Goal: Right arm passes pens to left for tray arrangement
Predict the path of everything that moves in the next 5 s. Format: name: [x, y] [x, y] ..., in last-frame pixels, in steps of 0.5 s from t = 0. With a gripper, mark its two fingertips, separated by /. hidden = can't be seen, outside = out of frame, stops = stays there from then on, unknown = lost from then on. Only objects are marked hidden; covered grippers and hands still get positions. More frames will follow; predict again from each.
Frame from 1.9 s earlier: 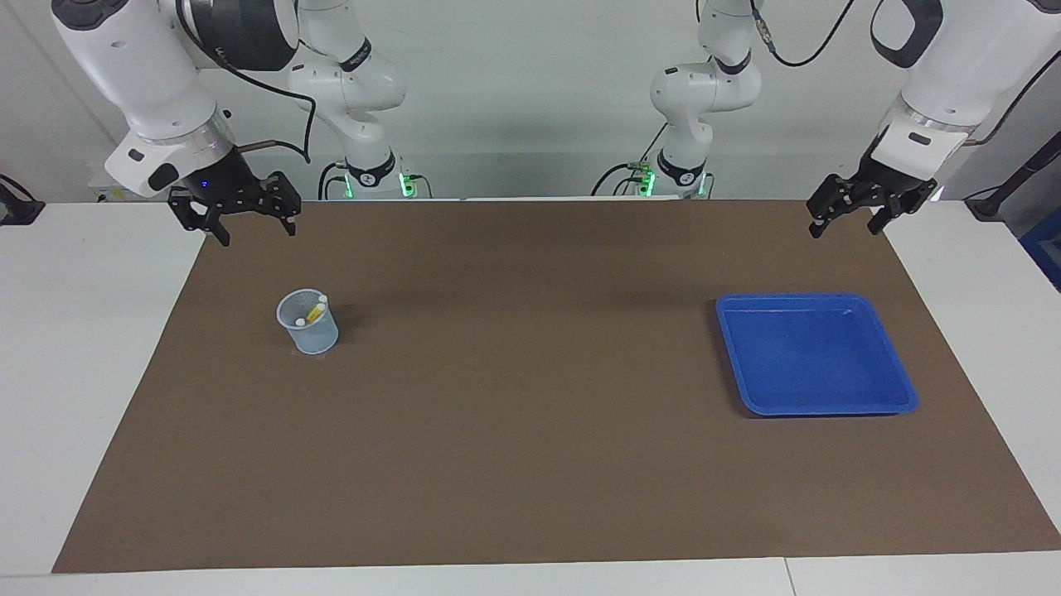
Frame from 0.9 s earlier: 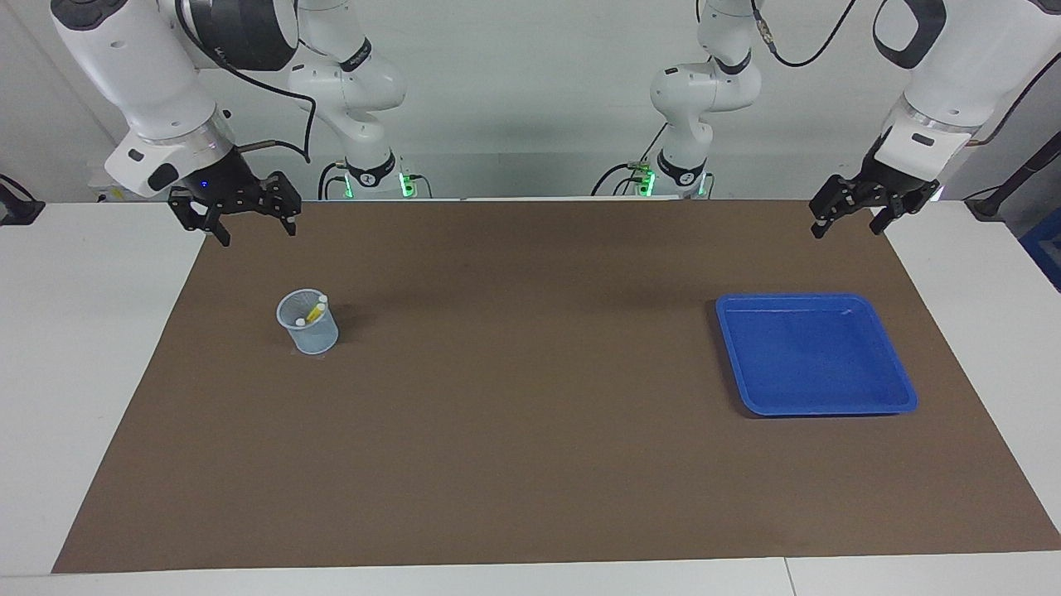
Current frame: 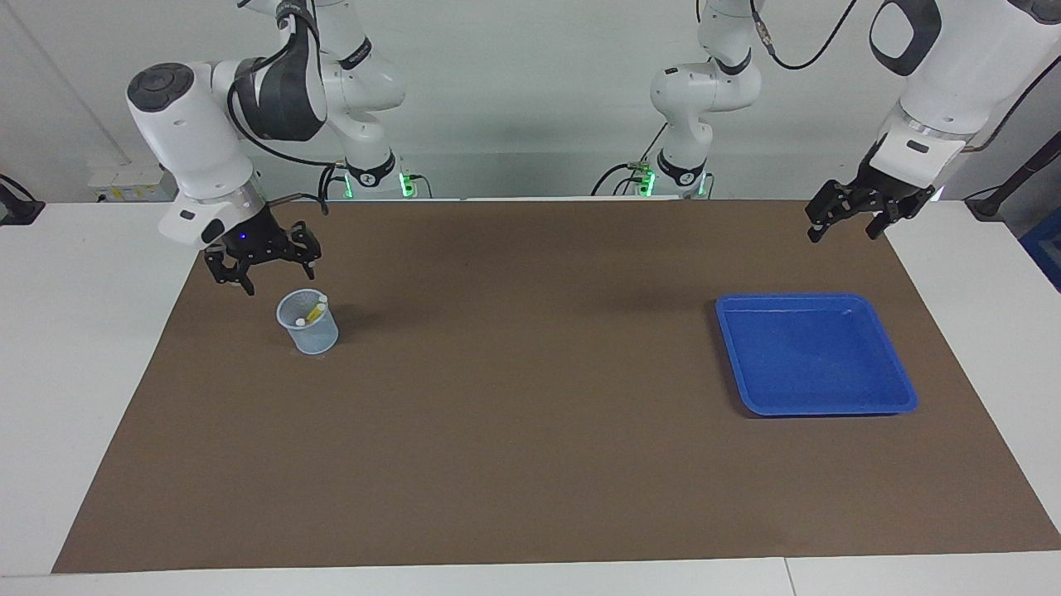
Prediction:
purple pen: [308, 333] [308, 333] [308, 333] [308, 333] [308, 333] [308, 331] [303, 308] [323, 267] [426, 253] [528, 247] [558, 240]
robot's left gripper: [816, 237]/[871, 233] [815, 236]/[869, 232] [806, 227]/[860, 224] [802, 227]/[855, 223] [799, 226]/[850, 222] [733, 224]/[760, 209] [683, 227]/[689, 201] [664, 243]/[647, 206] [628, 250]/[603, 210] [605, 240]/[582, 200] [590, 243]/[565, 208]
robot's right gripper: [258, 296]/[312, 280] [273, 318]/[305, 305] [289, 328]/[316, 316] [290, 331]/[316, 319] [294, 334]/[313, 326] [300, 330]/[309, 326] [277, 306]/[288, 302] [325, 271]/[335, 266] [427, 257]/[437, 254] [513, 258]/[522, 258] [539, 246]/[547, 246]

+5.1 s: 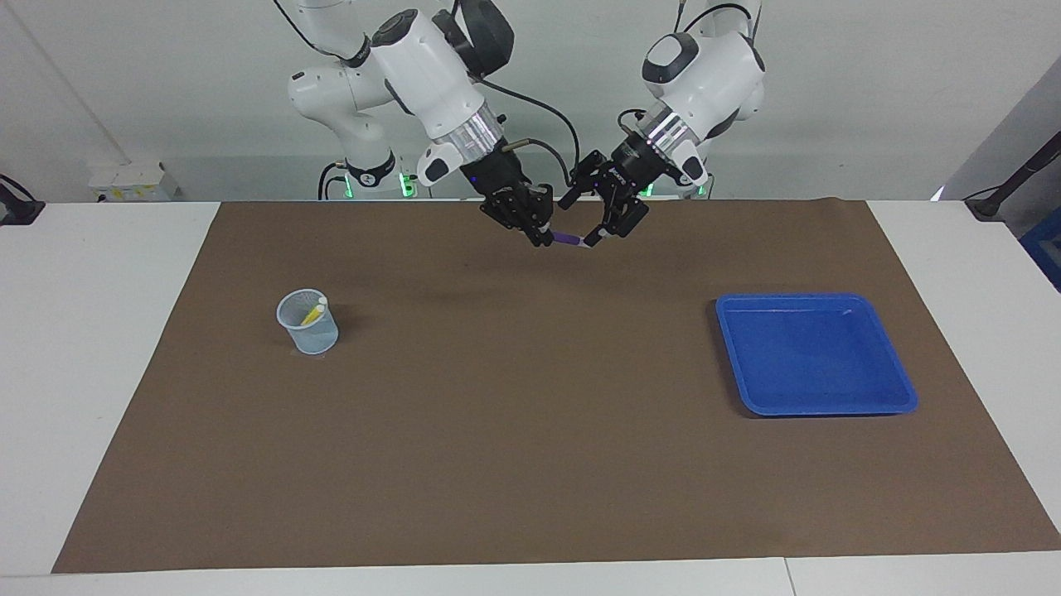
purple pen: [562, 238] [565, 234] [565, 235] [564, 237] [565, 238] [565, 237] [557, 230] [582, 221] [656, 237] [723, 277] [752, 316]
robot's left gripper: [586, 243]/[560, 209] [578, 249]/[553, 217] [572, 250]/[552, 224] [564, 246]/[554, 232] [563, 245]/[558, 239] [561, 244]/[556, 238] [552, 234]/[551, 229] [575, 220]/[581, 218] [659, 238]/[668, 239] [723, 280]/[731, 281] [742, 317]/[750, 317]
robot's right gripper: [544, 243]/[552, 242] [547, 240]/[555, 239] [545, 241]/[553, 240] [543, 242]/[551, 242] [543, 242]/[551, 241] [516, 247]/[548, 244] [425, 274]/[473, 259] [361, 292]/[396, 281] [294, 309]/[320, 309] [307, 312]/[331, 316] [312, 311]/[331, 313]

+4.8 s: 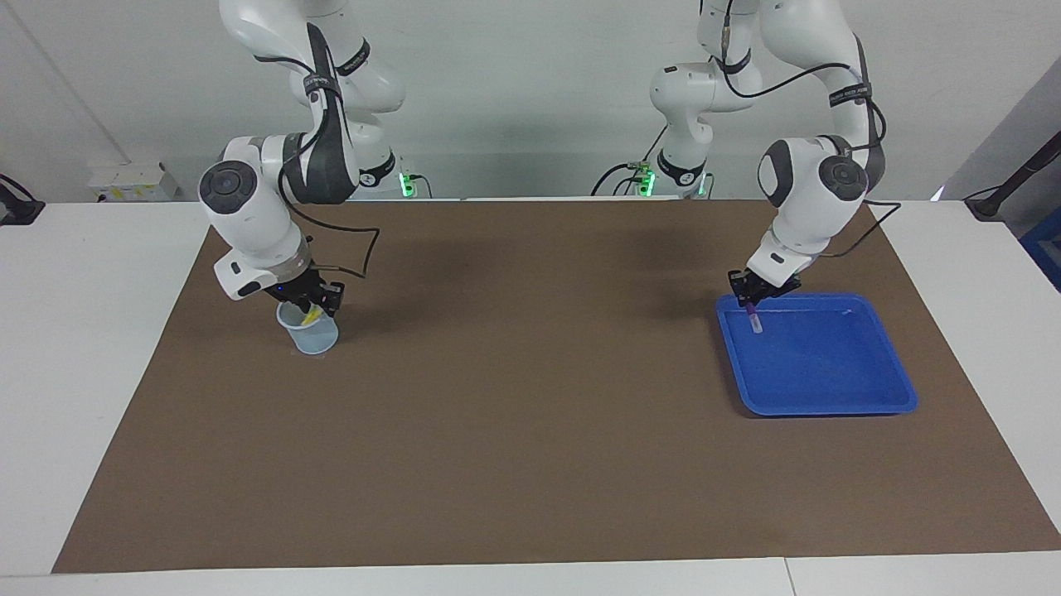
purple pen: [751, 306] [756, 338] [763, 348] stops
yellow pen: [312, 320] [310, 321] [306, 311] [310, 271] [385, 264] [477, 272] [537, 281] [586, 269] stops
robot's left gripper: [742, 305]/[750, 305] [746, 339]/[755, 339] [757, 350]/[766, 350] [749, 350]/[782, 349] [747, 334]/[783, 331] [730, 323]/[753, 305] [693, 306]/[695, 277] [662, 293]/[658, 259] [622, 288]/[618, 255] [598, 284]/[596, 255] [593, 280]/[592, 261]
robot's right gripper: [309, 311]/[333, 314] [310, 310]/[321, 312] [296, 292]/[306, 292] [301, 249]/[312, 248] [378, 245]/[388, 243] [457, 250]/[466, 248] [522, 255]/[531, 254] [575, 241]/[584, 240] stops

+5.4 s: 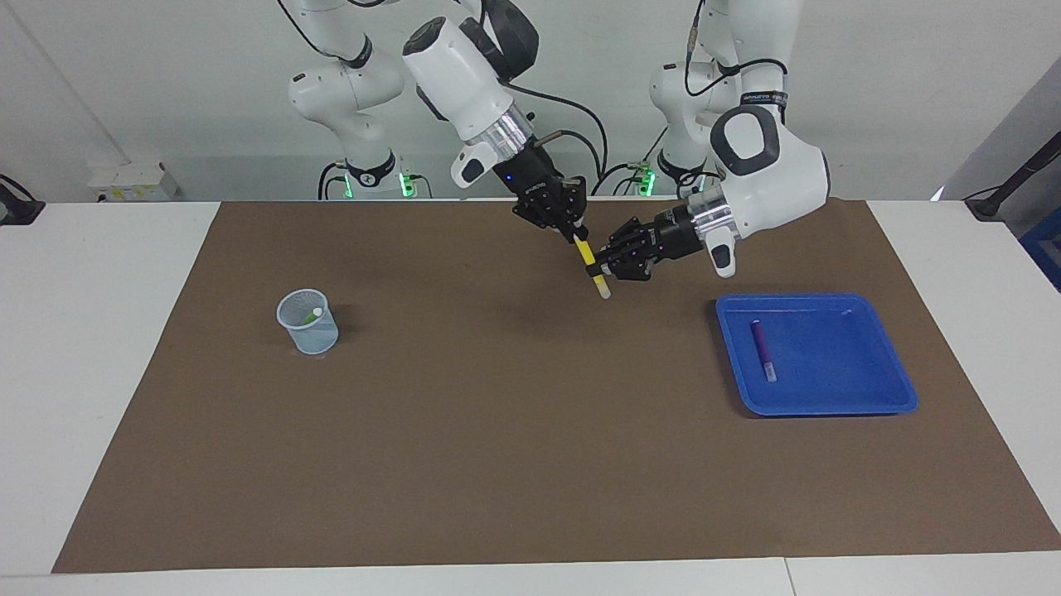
yellow pen: [592, 267] [592, 263] [597, 262] [627, 261] [718, 272] [783, 292] [803, 321] [807, 342] [805, 353] stops
green pen: [310, 324] [310, 324] [310, 324] [310, 324] [310, 324] [310, 324] [310, 324] [310, 324] [310, 324] [302, 316] [314, 290]
robot's left gripper: [589, 272]/[589, 265] [589, 270]/[589, 263] [593, 268]/[594, 262] [623, 265]/[628, 262] [714, 276]/[721, 275] [782, 289]/[791, 289] [798, 327]/[806, 327] [804, 347]/[813, 347] [798, 355]/[807, 355] [792, 355]/[814, 354] [791, 345]/[815, 342]
robot's right gripper: [576, 242]/[584, 240] [574, 240]/[584, 238] [536, 250]/[576, 241] [451, 274]/[500, 261] [344, 298]/[389, 271] [316, 318]/[342, 289] [319, 321]/[335, 302] [312, 322]/[329, 304] [318, 318]/[323, 312] [296, 316]/[302, 310] [299, 285]/[308, 279]

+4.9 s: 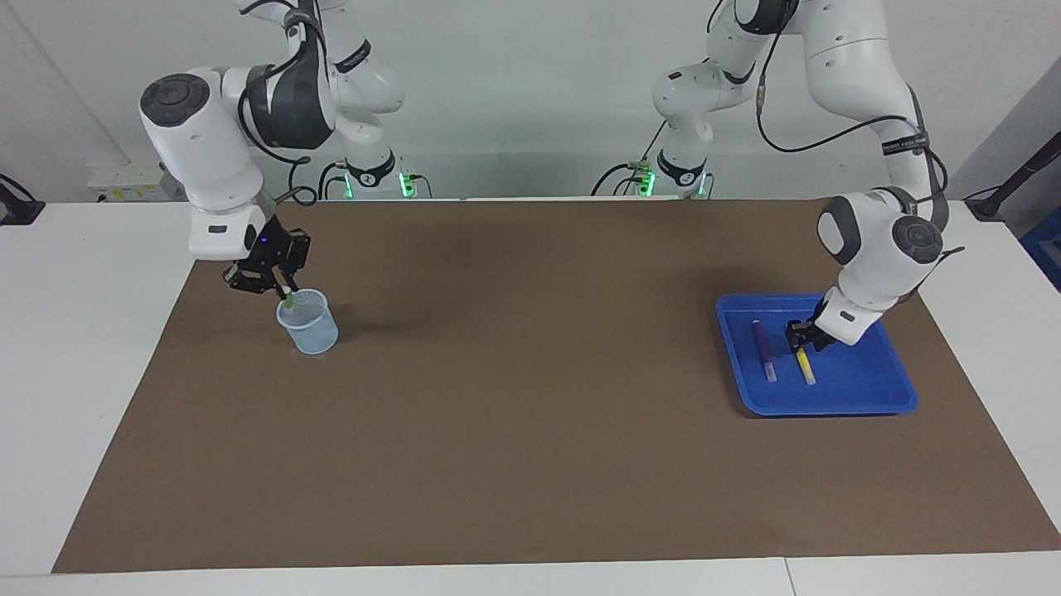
green pen: [288, 298] [376, 274] [473, 278] [546, 273] [599, 268] stops
robot's left gripper: [794, 349]/[816, 347] [780, 339]/[810, 330] [757, 320]/[775, 299] [711, 302]/[711, 265] [666, 298]/[659, 255] [632, 277]/[621, 238] [621, 287]/[602, 251] [613, 287]/[595, 256] [603, 281]/[596, 269] stops
robot's right gripper: [285, 294]/[294, 289] [359, 272]/[368, 269] [453, 275]/[461, 274] [525, 275]/[530, 275] [573, 255]/[579, 254] [575, 252]/[581, 251] [573, 253]/[579, 252] [573, 253]/[579, 252] [572, 254]/[578, 253] [569, 256]/[575, 255] [557, 256]/[579, 253]

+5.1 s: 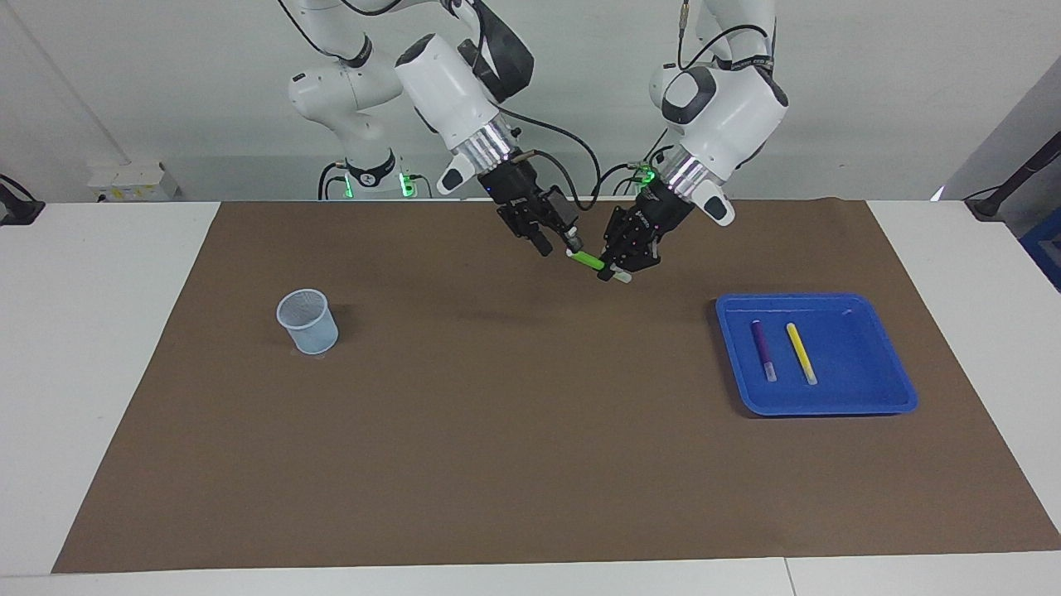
green pen: [599, 265] [616, 247] [654, 236] [739, 247] [790, 279] [820, 319] [839, 339] [839, 350] stops
robot's left gripper: [602, 278]/[599, 272] [615, 260]/[618, 256] [654, 245]/[662, 245] [736, 252]/[745, 254] [789, 292]/[798, 293] [813, 327]/[823, 328] [835, 347]/[844, 347] [835, 358]/[843, 358] [819, 360]/[858, 356] [831, 355]/[873, 348] [849, 338]/[897, 333]
robot's right gripper: [549, 255]/[578, 252] [464, 279]/[508, 268] [377, 281]/[428, 271] [332, 262]/[389, 250] [317, 269]/[375, 258] [302, 252]/[359, 243] [305, 240]/[362, 231] [306, 243]/[361, 235] [301, 252]/[358, 243] [297, 261]/[354, 253] [252, 246]/[314, 243]

